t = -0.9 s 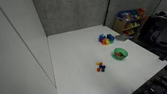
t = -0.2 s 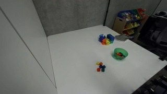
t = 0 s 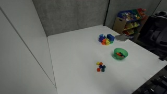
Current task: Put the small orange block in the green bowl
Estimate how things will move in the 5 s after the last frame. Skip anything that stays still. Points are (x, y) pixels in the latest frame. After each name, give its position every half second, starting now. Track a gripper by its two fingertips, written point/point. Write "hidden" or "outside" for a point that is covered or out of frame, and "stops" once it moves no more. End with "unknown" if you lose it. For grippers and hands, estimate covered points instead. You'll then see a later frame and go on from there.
gripper: outside (163, 36)/(158, 43) (143, 45)/(136, 51) (127, 52)/(122, 58) (118, 54)/(114, 59) (112, 56)/(110, 63) (104, 58)/(104, 66) (99, 63)/(100, 70) (97, 65)/(98, 73) (98, 66)/(99, 74) (98, 69)/(99, 73)

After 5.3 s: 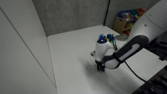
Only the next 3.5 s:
gripper: (98, 68)/(99, 70) (99, 60)/(98, 62) (107, 53)/(106, 55) (116, 49)/(114, 50) (123, 48)/(120, 50) (127, 45)/(120, 49) (129, 42)/(122, 45) (134, 34)/(126, 37)

